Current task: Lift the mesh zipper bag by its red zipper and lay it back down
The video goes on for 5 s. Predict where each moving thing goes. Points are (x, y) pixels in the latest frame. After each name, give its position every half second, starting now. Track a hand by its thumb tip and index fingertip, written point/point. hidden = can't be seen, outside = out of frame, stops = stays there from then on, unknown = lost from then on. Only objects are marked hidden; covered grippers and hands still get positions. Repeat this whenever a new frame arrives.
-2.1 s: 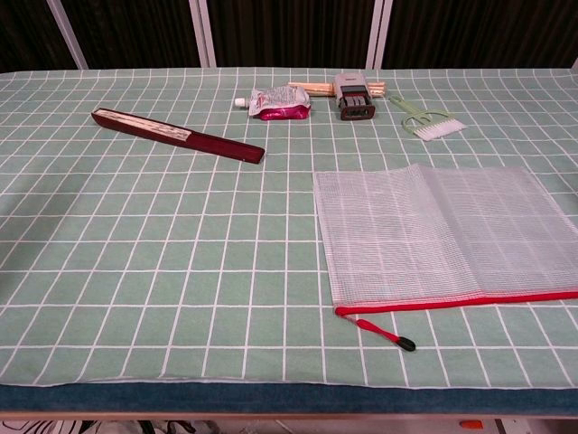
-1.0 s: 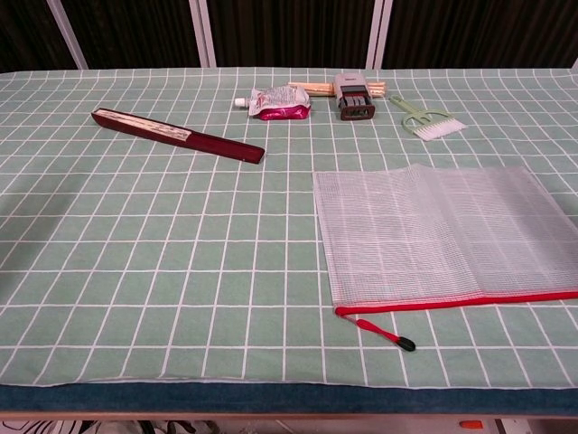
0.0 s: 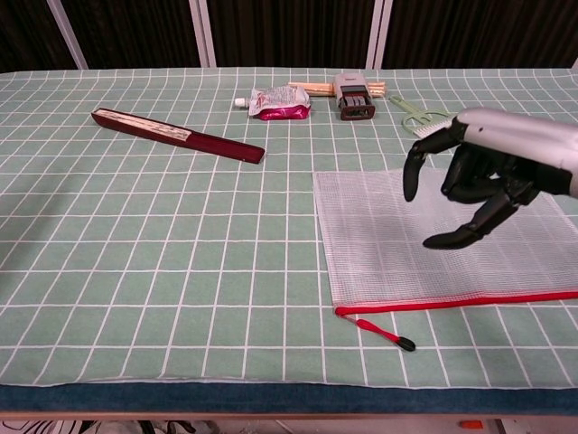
white mesh bag with red zipper: (449, 236) (449, 236) (449, 236) (449, 236) (449, 236) (449, 236) (450, 236) (453, 235) (462, 224) (469, 209) (458, 206)
left robot hand: outside outside outside outside outside outside outside outside outside (43, 71)/(68, 0) (145, 79)/(176, 0)
right robot hand: (425, 243)/(409, 198) (396, 301)/(391, 269) (389, 333)/(387, 308) (381, 340)/(380, 317) (373, 342)/(373, 319) (377, 335)/(380, 320) (382, 325)/(382, 317) (385, 301)/(385, 293) (372, 221)/(371, 212) (347, 129)/(346, 121) (333, 96)/(332, 88)

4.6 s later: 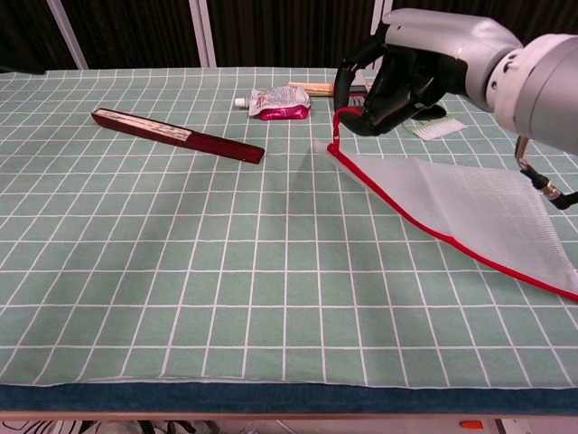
white mesh bag with red zipper: (466, 207) (455, 206) (442, 204) (435, 203) (436, 203) (436, 203) (436, 201) (423, 180) (401, 142) (382, 102) (357, 77)
left robot hand: (43, 71)/(68, 0) (182, 82)/(216, 0) (247, 107)/(280, 56) (290, 122)/(315, 93) (306, 120)/(320, 99) (314, 117)/(323, 102) (319, 111)/(326, 97) (326, 78)/(332, 63) (339, 28)/(344, 16) outside outside
right robot hand: (341, 116)/(340, 108) (330, 89)/(329, 80) (331, 72)/(330, 62) (334, 62)/(334, 52) (338, 61)/(340, 51) (341, 60)/(343, 50) (342, 56)/(345, 46) (361, 55)/(365, 45) (387, 69)/(390, 57) (407, 80)/(411, 67) (453, 82)/(457, 71)

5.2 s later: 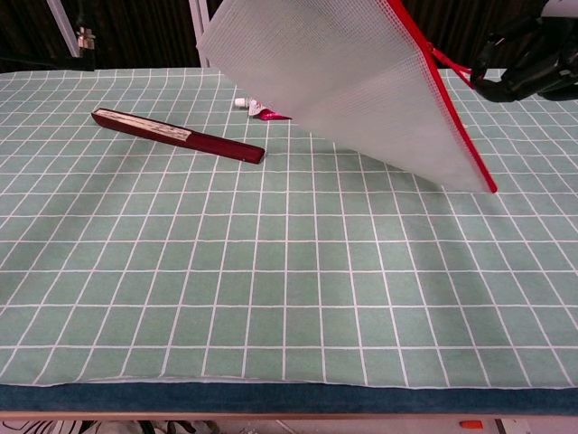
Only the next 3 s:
white mesh bag with red zipper: (348, 71) (339, 54) (325, 59) (328, 85) (331, 197) (332, 266) (332, 266)
right robot hand: (473, 82)/(477, 71) (535, 59)/(540, 48) (564, 43)/(570, 33) (569, 45)/(574, 35) (568, 67)/(576, 36) outside outside

